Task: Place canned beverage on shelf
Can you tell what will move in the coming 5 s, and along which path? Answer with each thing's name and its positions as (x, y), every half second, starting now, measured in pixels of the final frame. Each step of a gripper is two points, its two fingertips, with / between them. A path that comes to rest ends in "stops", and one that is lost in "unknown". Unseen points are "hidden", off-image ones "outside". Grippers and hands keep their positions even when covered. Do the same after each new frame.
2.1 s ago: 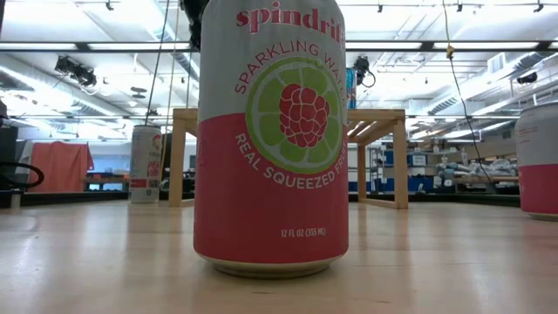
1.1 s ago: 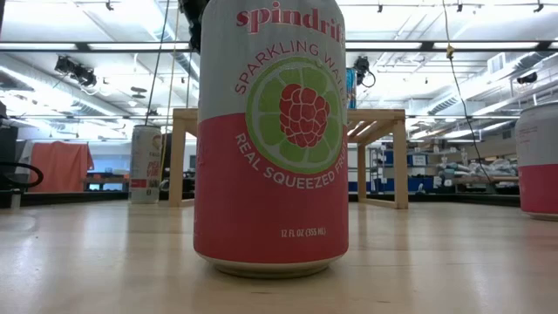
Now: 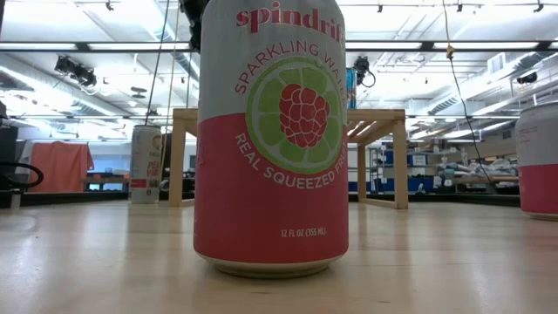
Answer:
robot's left gripper: (223, 69)/(232, 62) (227, 67)/(236, 61) (232, 66)/(241, 59) (227, 68)/(236, 62) (223, 69)/(233, 63) (226, 68)/(238, 60) (226, 68)/(237, 60) (222, 70)/(238, 61) (225, 70)/(240, 60) (238, 38)/(254, 25) outside

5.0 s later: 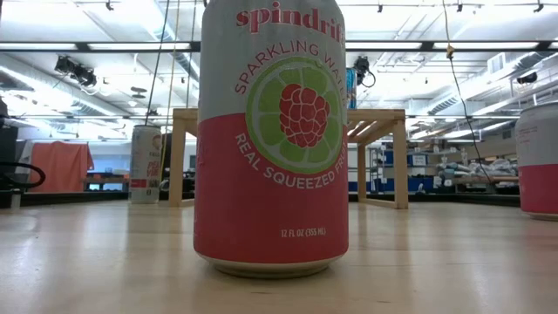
robot's right gripper: outside outside outside outside/(264, 6) (240, 35)/(253, 55) (238, 44)/(250, 60) (226, 51)/(237, 65) (218, 55)/(230, 67) (216, 57)/(227, 69) (218, 60)/(227, 69) (223, 65)/(236, 71)

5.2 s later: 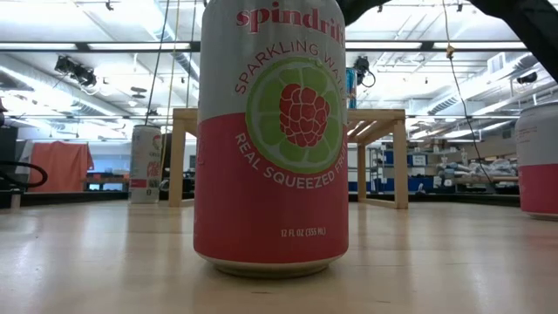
robot's right gripper: (225, 59)/(239, 65) (243, 55)/(261, 58) (266, 57)/(286, 56) (289, 62)/(310, 61) (296, 61)/(318, 61) (293, 69)/(315, 68) (295, 63)/(317, 62) (296, 66)/(318, 66) (297, 74)/(319, 73) (295, 80)/(318, 80) (292, 79)/(318, 79)

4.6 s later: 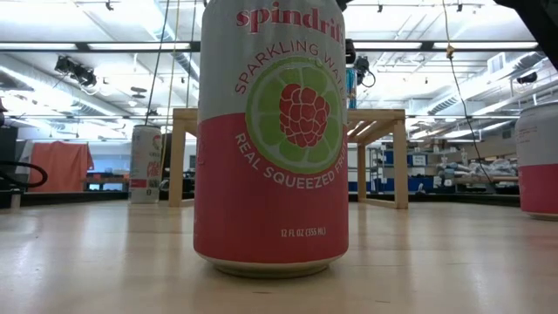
robot's right gripper: (295, 79)/(319, 79) (292, 79)/(317, 79) (293, 74)/(320, 72) (295, 44)/(323, 43) (311, 11)/(334, 3) (309, 0)/(328, 3) (307, 8)/(320, 20) (300, 35)/(309, 44) (301, 49)/(308, 59) (299, 50)/(307, 61) (294, 53)/(303, 63)

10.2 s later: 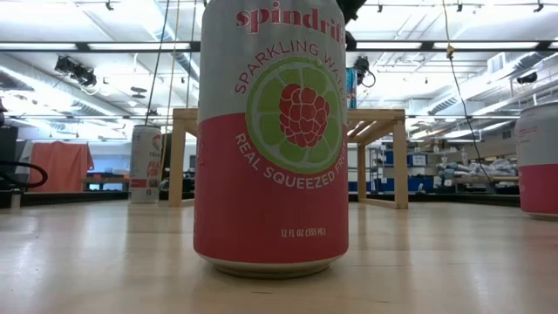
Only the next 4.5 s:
robot's right gripper: (294, 55)/(310, 62) (296, 57)/(311, 63) (299, 61)/(314, 65) (295, 57)/(313, 64) (297, 58)/(315, 64) (305, 41)/(324, 49) (306, 19)/(320, 32) (336, 16)/(348, 34) (365, 2)/(375, 29) (410, 16)/(419, 33)

